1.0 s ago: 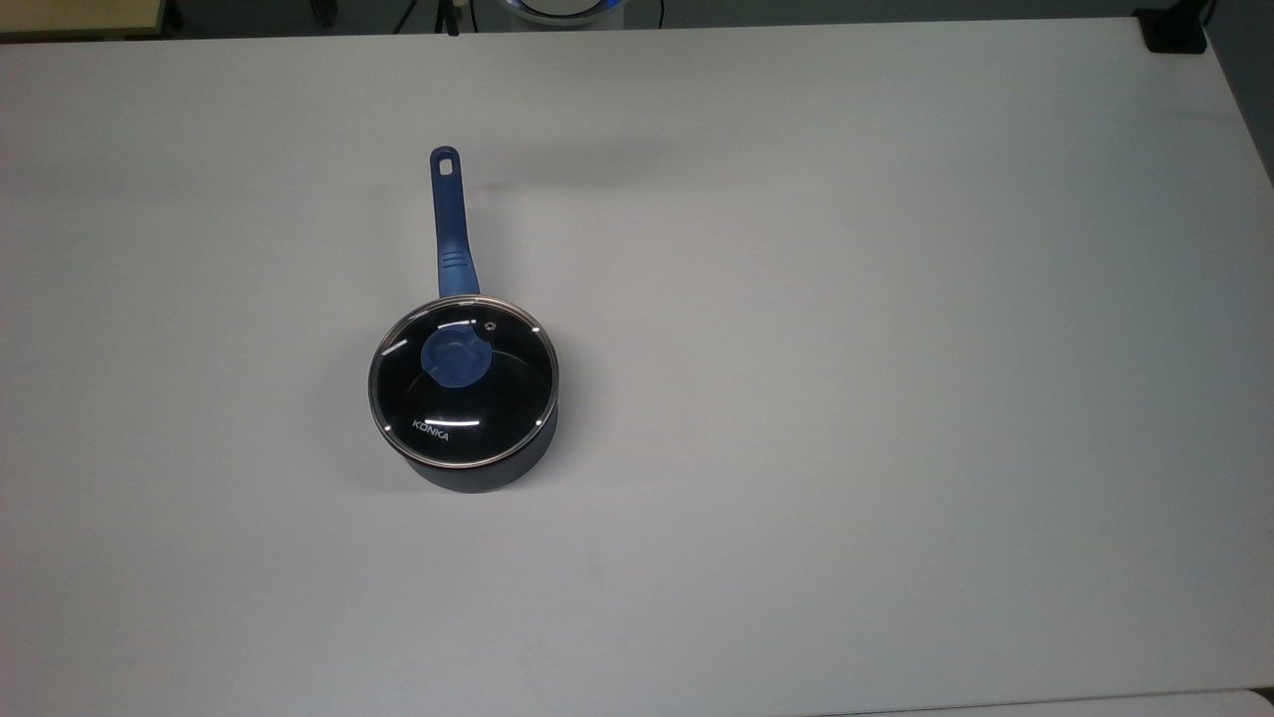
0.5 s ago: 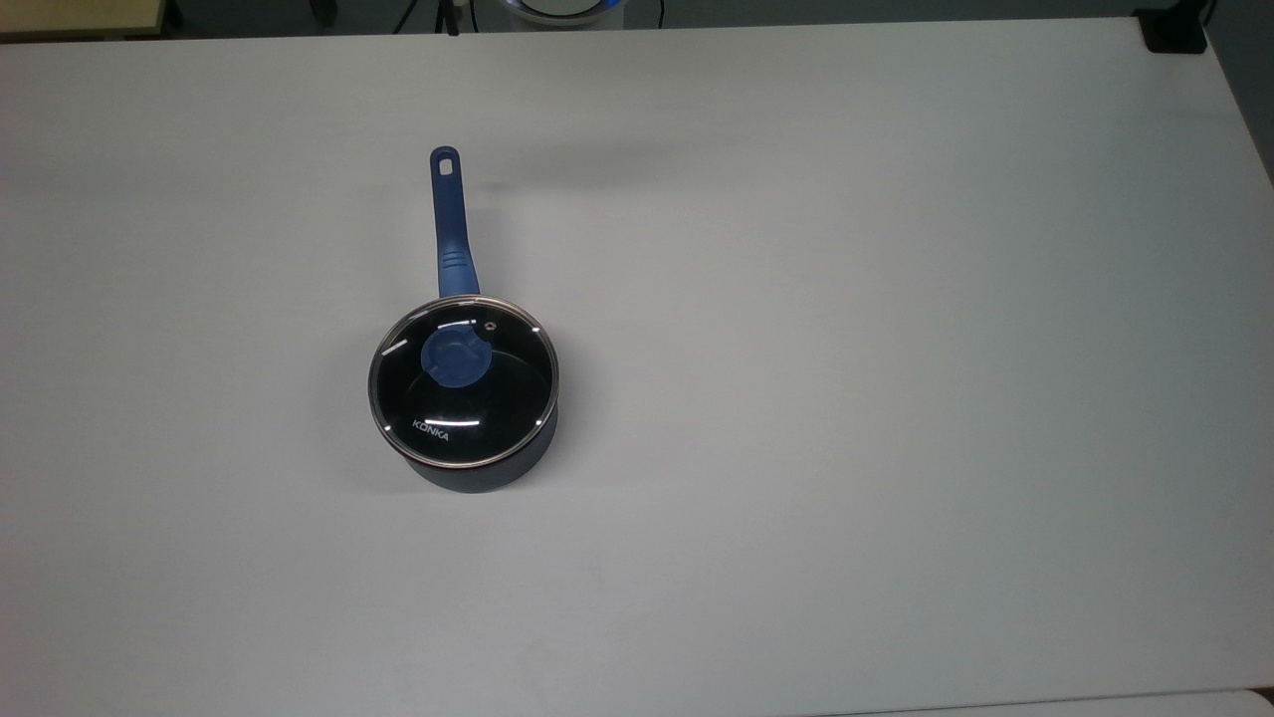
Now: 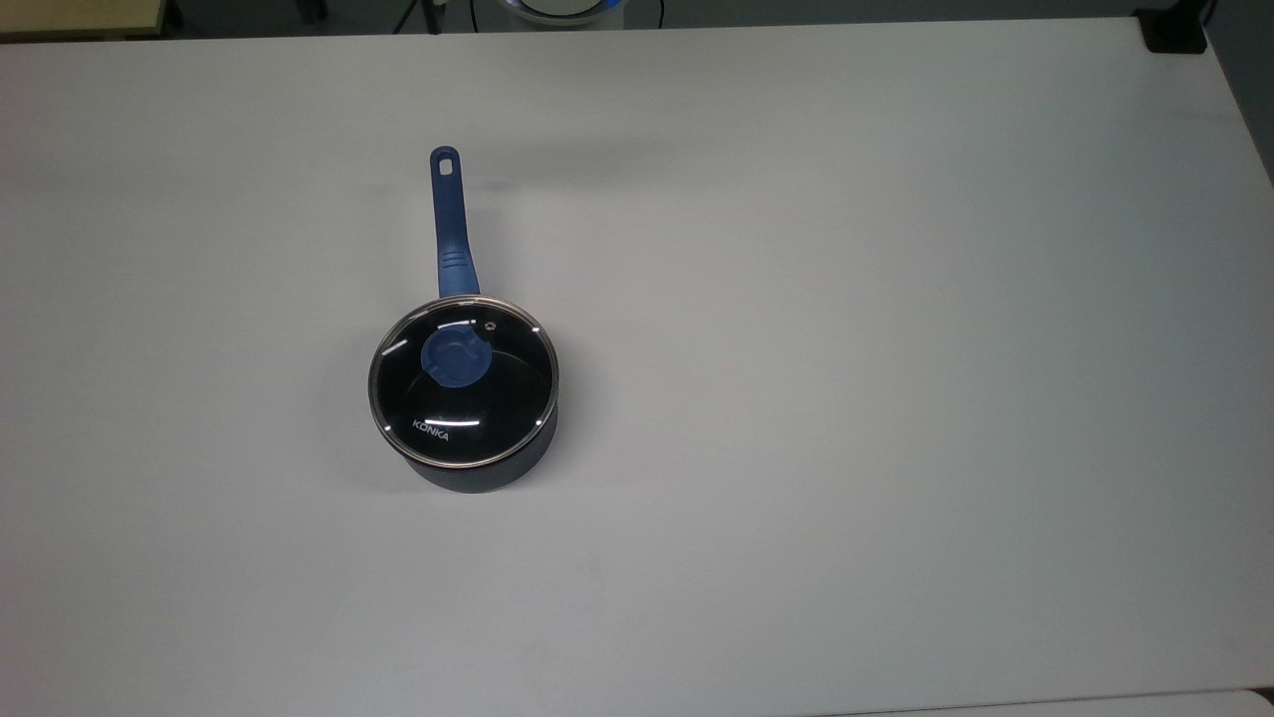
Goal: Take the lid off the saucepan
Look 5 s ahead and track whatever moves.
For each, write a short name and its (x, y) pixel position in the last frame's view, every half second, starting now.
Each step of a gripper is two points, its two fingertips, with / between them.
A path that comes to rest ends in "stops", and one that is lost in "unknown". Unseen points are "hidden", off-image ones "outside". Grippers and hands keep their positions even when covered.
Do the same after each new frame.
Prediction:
glass lid with blue knob: (464, 380) (464, 380) (464, 380) (464, 380) (464, 381) (466, 382) (473, 343) (525, 242) (587, 197) (590, 208) (591, 215)
gripper: (318, 21)/(430, 29) (319, 148)/(410, 187) (410, 292)/(477, 352) (436, 325)/(501, 388) (441, 337)/(499, 396) (443, 349)/(488, 393) (434, 320)/(485, 359) (477, 204)/(539, 227) (560, 155)/(619, 165) (561, 166)/(616, 174) (556, 186)/(630, 195)

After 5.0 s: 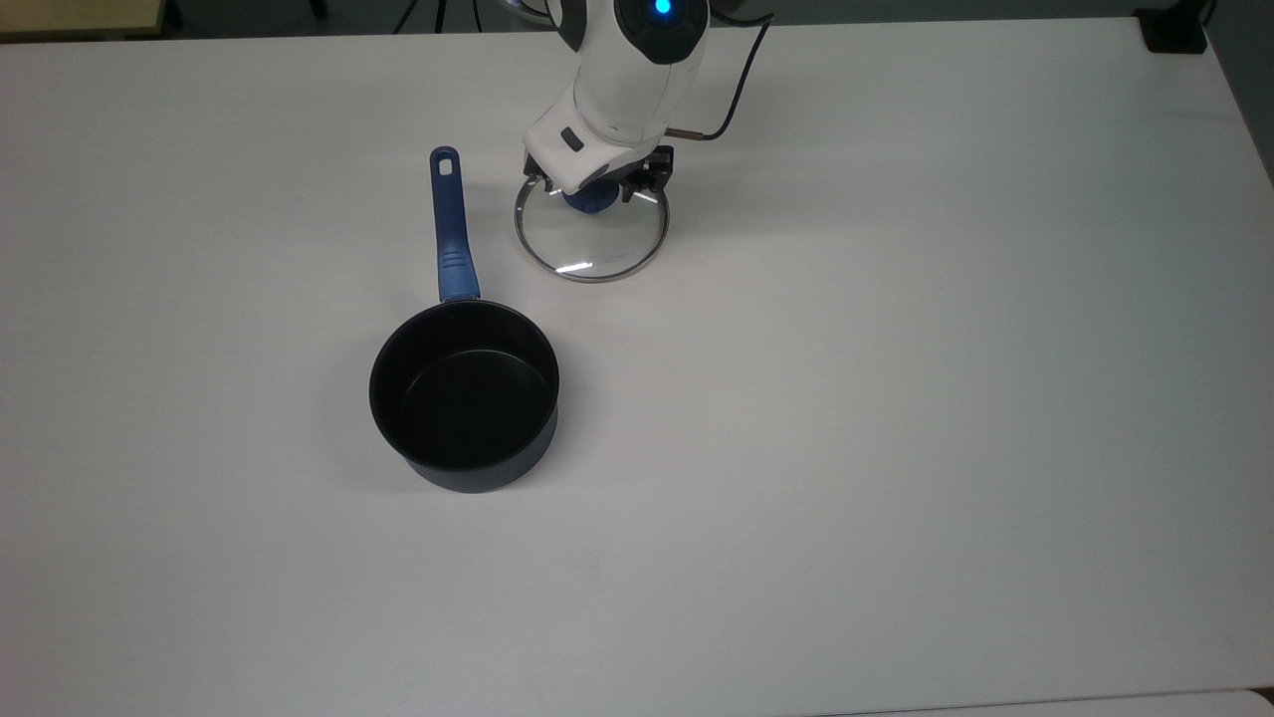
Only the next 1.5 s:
gripper: (558, 186)/(628, 195) (546, 172)/(630, 188) (469, 108)/(566, 137) (351, 43)/(454, 74)

